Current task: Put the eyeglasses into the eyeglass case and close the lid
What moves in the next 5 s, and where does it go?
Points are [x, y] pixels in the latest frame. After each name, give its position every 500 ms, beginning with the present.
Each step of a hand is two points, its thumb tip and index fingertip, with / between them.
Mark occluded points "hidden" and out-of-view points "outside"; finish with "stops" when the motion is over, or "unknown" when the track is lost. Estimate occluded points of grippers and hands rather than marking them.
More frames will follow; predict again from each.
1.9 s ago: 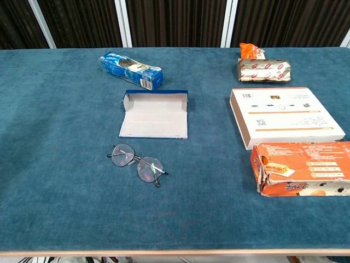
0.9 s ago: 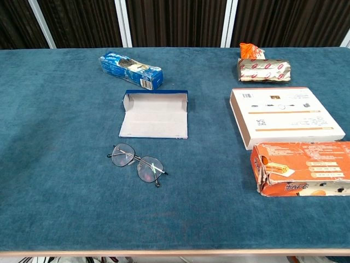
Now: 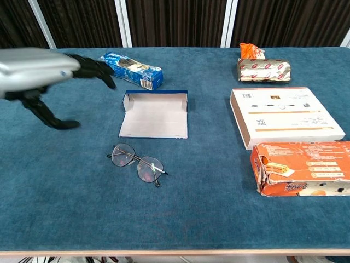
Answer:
wire-frame eyeglasses: [137, 163] [137, 163] [137, 163] [137, 163] [137, 163] [137, 163] [137, 163] [136, 162] [136, 161] [135, 156] [136, 146]
five-fingered robot hand: [79, 124]/[115, 88] [122, 156]/[146, 134] [131, 158]/[147, 146] [132, 161]/[143, 151] [134, 162]/[140, 155] [136, 161]/[138, 158] [136, 160]/[138, 157] [137, 158]/[138, 156] [137, 156]/[138, 154] [136, 152]/[137, 149] [135, 142]/[137, 140]

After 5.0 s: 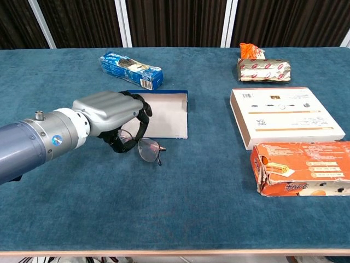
wire-frame eyeglasses: [136, 146] [142, 122] [143, 105] [144, 103] [149, 106] [151, 102] [153, 102] [154, 104] [155, 106] stops
five-fingered robot hand: [135, 142]/[137, 140] [140, 119]/[142, 116] [138, 107]/[141, 103] [140, 106]/[143, 101] [146, 109]/[149, 104] [149, 106]/[150, 100] [151, 106]/[153, 100] [153, 107]/[154, 102] [154, 108]/[155, 100] [157, 104]/[159, 91] [149, 92]/[154, 72]

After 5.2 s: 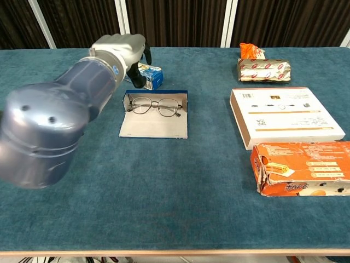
five-fingered robot hand: [143, 84]/[149, 64] [140, 100]/[152, 73] [137, 115]/[150, 88] [141, 123]/[152, 97] [142, 126]/[152, 101] [144, 128]/[154, 103] [146, 128]/[155, 104] [146, 124]/[154, 101] [146, 121]/[154, 99] [151, 122]/[160, 104] [132, 131]/[148, 88]

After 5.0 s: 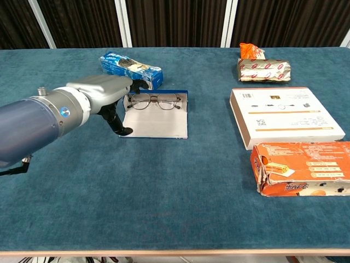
dark blue eyeglass case: [155, 115] [155, 115] [155, 115] [155, 115] [155, 115] [155, 114] [155, 113] [156, 109] [157, 104] [157, 101] [157, 100]
five-fingered robot hand: [132, 131]/[148, 88] [139, 137]/[154, 87] [142, 143]/[160, 94] [144, 143]/[161, 99] [147, 141]/[162, 102] [149, 139]/[160, 103] [148, 138]/[159, 105] [148, 132]/[158, 104] [149, 122]/[158, 99] [150, 111]/[157, 91] [152, 108]/[157, 93]

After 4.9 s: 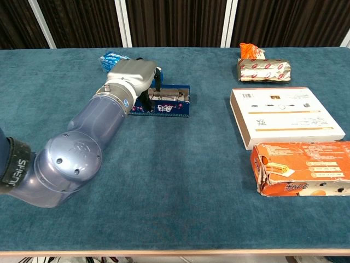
wire-frame eyeglasses: [156, 96] [156, 96] [156, 96] [156, 96] [151, 101] [140, 110] [136, 112] hidden hidden hidden hidden
dark blue eyeglass case: [157, 100] [157, 101] [157, 101] [157, 101] [152, 105] [141, 113] [136, 115] [142, 113] [141, 108] [140, 105] [141, 105]
five-fingered robot hand: [153, 106]/[158, 90] [150, 116]/[154, 105] [148, 114]/[153, 104] [146, 114]/[149, 106] [134, 115]/[136, 108] [117, 116]/[119, 110] [124, 112]/[127, 105] [132, 107]/[134, 100] [131, 100]/[133, 92] [131, 96]/[133, 88] [129, 94]/[131, 84]

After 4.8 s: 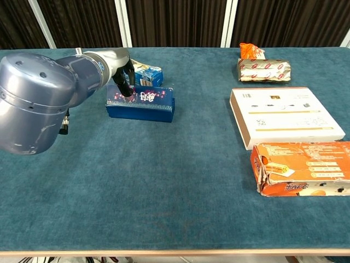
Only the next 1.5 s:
five-fingered robot hand: [131, 94]/[132, 86] [126, 95]/[130, 82] [126, 91]/[132, 56] [81, 80]/[98, 34]

